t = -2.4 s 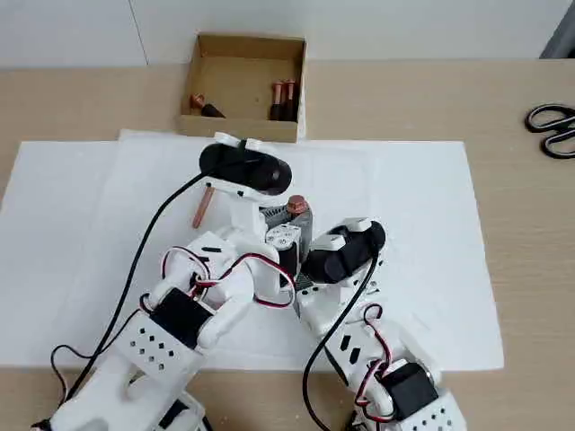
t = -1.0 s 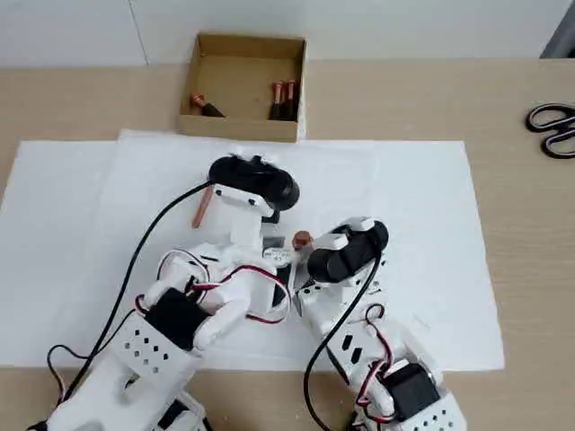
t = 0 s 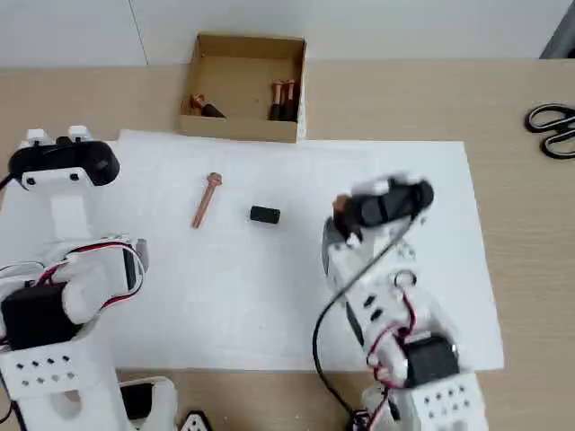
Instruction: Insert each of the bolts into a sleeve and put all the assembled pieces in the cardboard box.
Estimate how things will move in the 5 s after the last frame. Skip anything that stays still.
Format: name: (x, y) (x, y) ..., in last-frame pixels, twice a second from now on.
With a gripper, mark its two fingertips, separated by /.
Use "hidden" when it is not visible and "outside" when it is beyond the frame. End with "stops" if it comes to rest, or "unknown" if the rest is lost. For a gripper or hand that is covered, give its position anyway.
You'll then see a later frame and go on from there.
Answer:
copper bolt: (341, 220) hidden hidden (257, 89) (249, 94) (242, 100) stops
black sleeve: (341, 224) hidden hidden hidden hidden (238, 109) stops
left gripper: (124, 241)/(146, 241) (123, 244)/(144, 244) (122, 246)/(144, 246) (122, 246)/(144, 246) (122, 246)/(144, 246) (122, 246)/(144, 246) (114, 247)/(141, 246) (101, 249)/(135, 245) (93, 250)/(131, 246) stops
right gripper: (330, 218)/(351, 213) (293, 123)/(313, 118) (264, 73)/(283, 68) (257, 83)/(277, 79) (263, 83)/(289, 78) (270, 83)/(301, 77) (268, 122)/(298, 110) (260, 187)/(286, 166) (254, 227)/(274, 201) (257, 232)/(274, 204) (259, 231)/(272, 206)

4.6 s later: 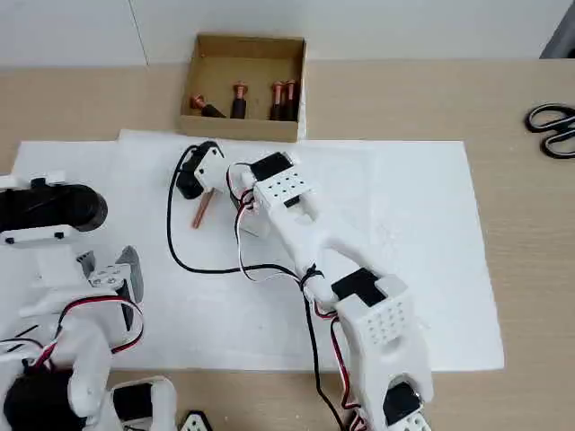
copper bolt: (207, 199) (207, 199) (226, 203) (226, 203) (226, 203) (229, 204) (229, 204) (229, 204) (229, 204) (234, 206) (245, 211)
black sleeve: hidden hidden (307, 218) (317, 222) (328, 226) (330, 226) (335, 224) (345, 220) (365, 212) stops
white paper sheet: (226, 246) (226, 246) (246, 248) stops
left gripper: (93, 251)/(130, 246) (93, 251)/(130, 246) (93, 251)/(130, 246) (93, 251)/(130, 246) (93, 251)/(130, 246) (93, 251)/(130, 246) (105, 246)/(138, 243) (132, 236)/(160, 236) (193, 207)/(218, 212) (207, 195)/(231, 200) (216, 195)/(239, 202)
right gripper: (258, 233)/(274, 205) (260, 231)/(271, 207) (298, 221)/(313, 207) (308, 222)/(324, 211) (317, 223)/(336, 216) (319, 224)/(339, 216) (324, 221)/(344, 215) (334, 217)/(354, 211) (354, 208)/(375, 204) stops

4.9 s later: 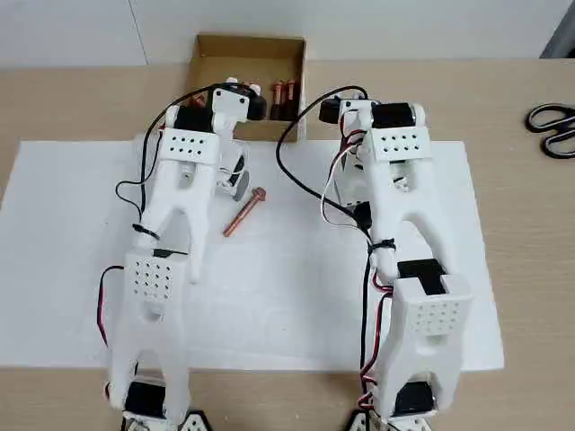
copper bolt: (245, 211) (245, 211) (245, 211) (245, 211) (249, 210) (251, 198) (238, 186) (227, 198) (223, 213) (248, 185) (267, 169)
black sleeve: (365, 214) (365, 214) (365, 214) (365, 214) (365, 215) (365, 215) (377, 195) (368, 204) (349, 224) (333, 238) (330, 241)
left gripper: (214, 195)/(237, 201) (223, 197)/(247, 204) (229, 200)/(252, 207) (231, 204)/(254, 212) (246, 206)/(257, 210) (247, 194)/(258, 198) (236, 179)/(247, 183) (224, 185)/(236, 187) (219, 194)/(231, 195) (244, 172)/(258, 173) (262, 159)/(278, 159)
right gripper: (354, 210)/(375, 207) (354, 210)/(375, 207) (354, 210)/(375, 207) (354, 210)/(375, 207) (354, 212)/(375, 208) (354, 212)/(375, 208) (363, 189)/(387, 187) (354, 202)/(379, 198) (337, 224)/(359, 218) (322, 235)/(344, 229) (318, 236)/(340, 231)

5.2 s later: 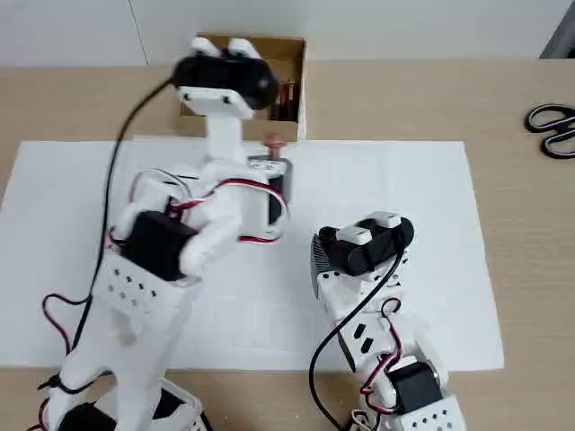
copper bolt: (273, 169) (287, 182) (301, 195) (315, 207) (317, 204) (314, 207) (311, 221) (311, 241) (313, 252) (313, 252) hidden
black sleeve: (328, 242) hidden hidden hidden hidden hidden hidden hidden (314, 253) (315, 241) (322, 178)
left gripper: (268, 158)/(285, 159) (282, 170)/(299, 172) (296, 182)/(313, 184) (311, 194)/(327, 197) (313, 189)/(329, 191) (309, 193)/(326, 195) (307, 206)/(323, 209) (302, 226)/(324, 232) (275, 231)/(314, 252) (172, 212)/(232, 222) (112, 232)/(181, 236)
right gripper: (315, 236)/(338, 232) (312, 239)/(334, 234) (309, 242)/(330, 236) (305, 244)/(326, 239) (305, 244)/(325, 239) (304, 244)/(325, 239) (303, 244)/(323, 239) (302, 245)/(323, 240) (303, 243)/(324, 239) (303, 230)/(326, 226) (310, 172)/(332, 165)

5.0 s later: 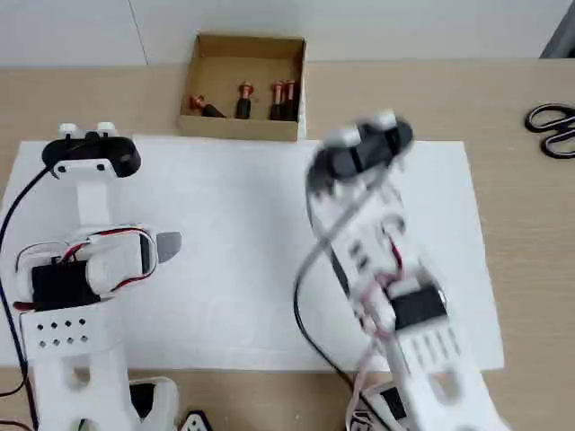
black sleeve: (322, 178) hidden hidden hidden (255, 111) stops
left gripper: (112, 232)/(181, 236) (113, 236)/(181, 241) (113, 240)/(182, 246) (113, 244)/(183, 251) (113, 244)/(183, 251) (107, 243)/(176, 244) (106, 234)/(172, 231) (115, 227)/(177, 224) (137, 246)/(190, 248) stops
right gripper: (310, 172)/(332, 165) (291, 150)/(312, 143) (272, 127)/(292, 121) (253, 104)/(272, 99) (278, 75)/(304, 68) (308, 52)/(344, 43) (347, 99)/(388, 93) (379, 183)/(423, 180) (376, 230)/(420, 229) (370, 259)/(416, 263) (370, 260)/(417, 264)

